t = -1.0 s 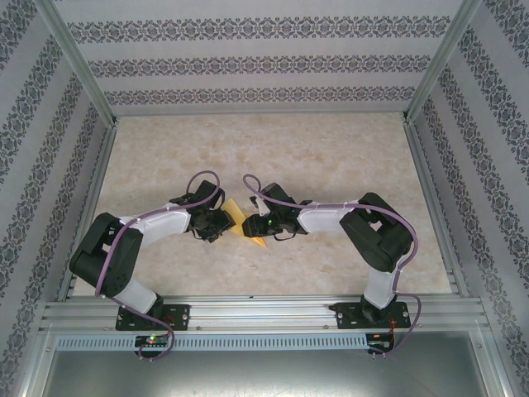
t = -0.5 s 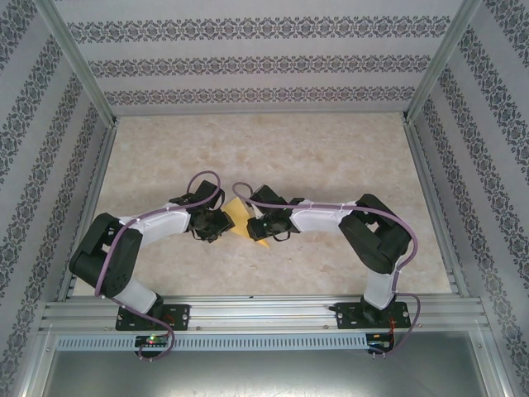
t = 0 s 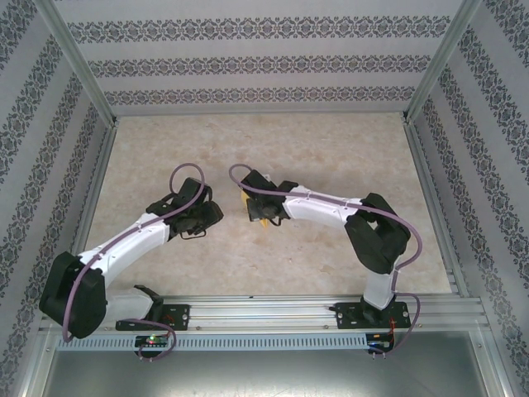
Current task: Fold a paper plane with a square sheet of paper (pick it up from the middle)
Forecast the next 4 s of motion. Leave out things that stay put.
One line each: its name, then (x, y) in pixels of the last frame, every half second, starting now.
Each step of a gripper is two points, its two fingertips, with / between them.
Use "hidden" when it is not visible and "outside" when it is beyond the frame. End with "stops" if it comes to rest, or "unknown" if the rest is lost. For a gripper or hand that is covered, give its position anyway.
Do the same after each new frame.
yellow paper plane: (255, 203) (259, 198) (260, 197) (261, 196) stops
robot's left gripper: (207, 222)/(218, 215) (197, 225)/(209, 218) (196, 225)/(208, 218) (196, 225)/(208, 218) (194, 227)/(208, 220) (154, 205)/(186, 197) (142, 198)/(171, 193) (155, 191)/(183, 191) (157, 188)/(185, 188)
robot's right gripper: (261, 209)/(261, 209) (264, 209)/(265, 209) (263, 209)/(269, 209) (262, 208)/(271, 208) (260, 194)/(275, 194) (334, 175)/(364, 179) (346, 184)/(374, 186) (343, 184)/(371, 184) (347, 177)/(376, 180)

